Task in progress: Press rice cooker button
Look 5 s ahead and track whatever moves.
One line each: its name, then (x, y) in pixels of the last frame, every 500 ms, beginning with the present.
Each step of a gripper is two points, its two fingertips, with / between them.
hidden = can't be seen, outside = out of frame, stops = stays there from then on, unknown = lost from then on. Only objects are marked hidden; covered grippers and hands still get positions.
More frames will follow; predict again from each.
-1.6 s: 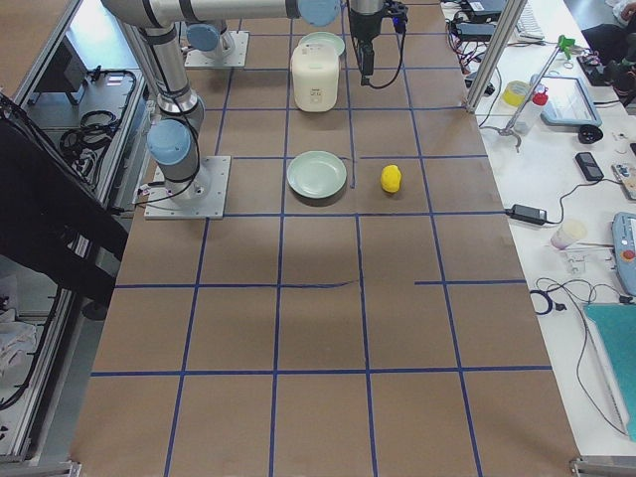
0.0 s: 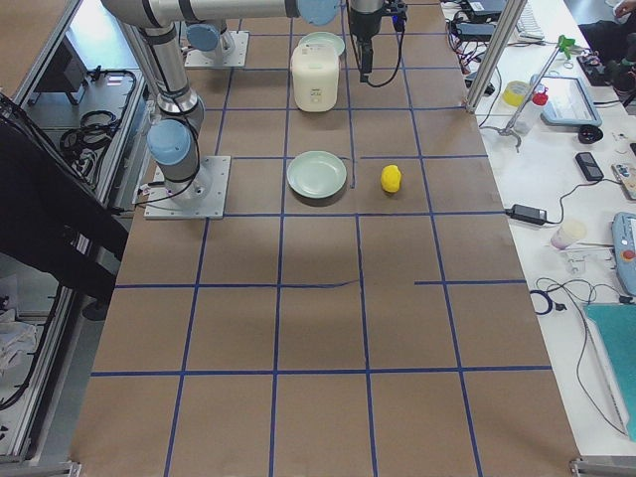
black robot gripper: (364, 82)/(364, 81) (353, 71)/(353, 69) (342, 59)/(342, 57) (332, 55)/(332, 53) (325, 60)/(325, 58) (323, 60)/(323, 58) (320, 62)/(320, 60) (317, 64)/(317, 62) (315, 66)/(315, 64) stops

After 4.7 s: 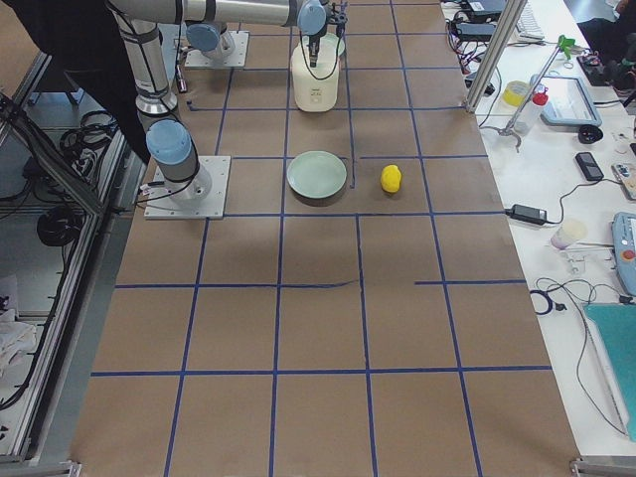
white rice cooker: (315, 78) (315, 78) (315, 78) (315, 77) (315, 66) stops
black robot gripper: (313, 68)/(313, 66) (314, 68)/(314, 66) (316, 65)/(316, 63) (321, 54)/(321, 52) (338, 55)/(338, 53) (352, 63)/(352, 61) (360, 70)/(360, 68) (366, 76)/(366, 74) (369, 80)/(369, 78) stops

